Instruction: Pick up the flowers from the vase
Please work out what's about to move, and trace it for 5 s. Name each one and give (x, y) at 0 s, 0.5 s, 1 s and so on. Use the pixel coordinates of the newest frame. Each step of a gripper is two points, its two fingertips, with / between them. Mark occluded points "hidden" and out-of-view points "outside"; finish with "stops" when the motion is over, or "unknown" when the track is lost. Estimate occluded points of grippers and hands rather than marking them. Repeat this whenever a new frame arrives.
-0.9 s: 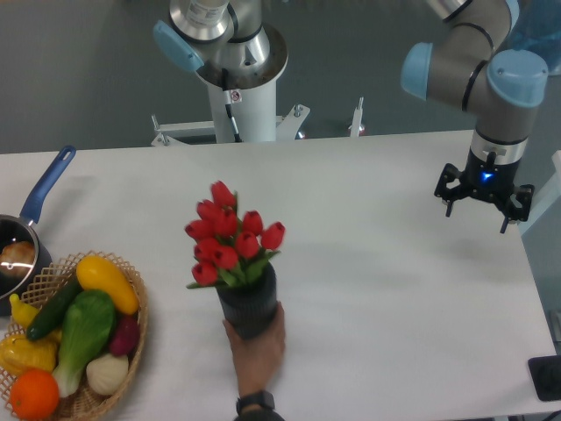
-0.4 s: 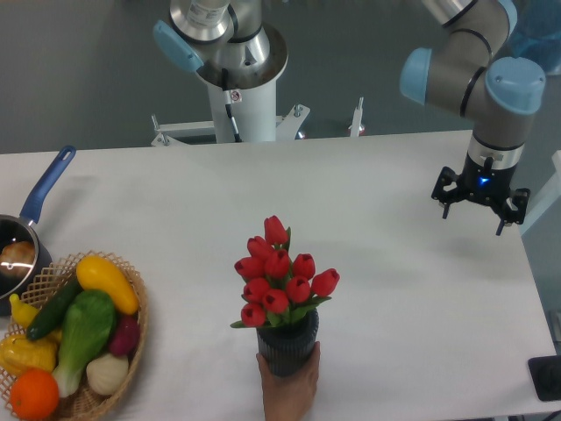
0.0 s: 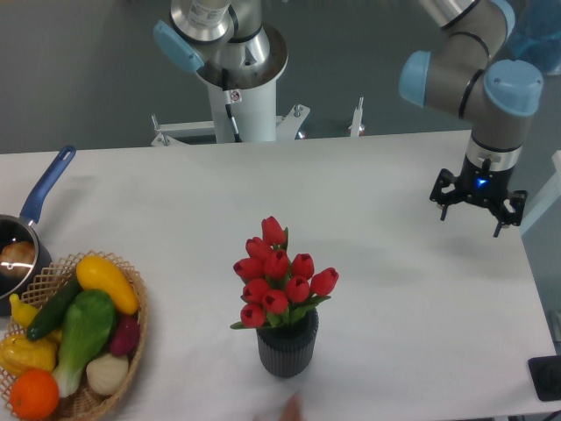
red tulip bouquet: (283, 280) (283, 280) (283, 280) (283, 280) (282, 281) (280, 282) (275, 285) (272, 289) (274, 289) (275, 290) (248, 284)
dark ribbed vase: (287, 340) (287, 340) (287, 340) (287, 340) (287, 340) (287, 340) (285, 340) (284, 339) (283, 335) (282, 331) (280, 322)
gripper: (497, 232)/(448, 217) (434, 247)/(388, 228) (364, 268)/(323, 239) (316, 275)/(278, 241) (307, 283)/(268, 246) (322, 298)/(281, 260) (311, 302)/(271, 262) (286, 297)/(273, 284) (292, 287)/(292, 287) (282, 276)/(282, 276) (260, 259)/(260, 259)

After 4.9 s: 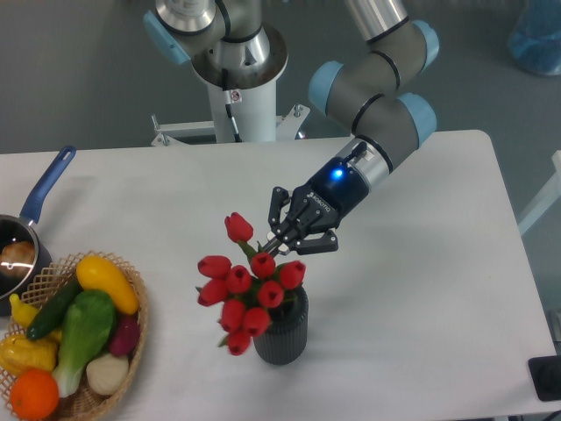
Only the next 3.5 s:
red tulip bouquet: (251, 285) (231, 276) (238, 270) (235, 255) (232, 239) (249, 231) (365, 222) (440, 259)
gripper: (261, 259)/(261, 259) (260, 255)/(260, 255) (272, 250)/(272, 250) (280, 238)/(280, 238) (275, 211)/(275, 211) (281, 180)/(281, 180) (379, 167)/(379, 167) (456, 207)/(456, 207)

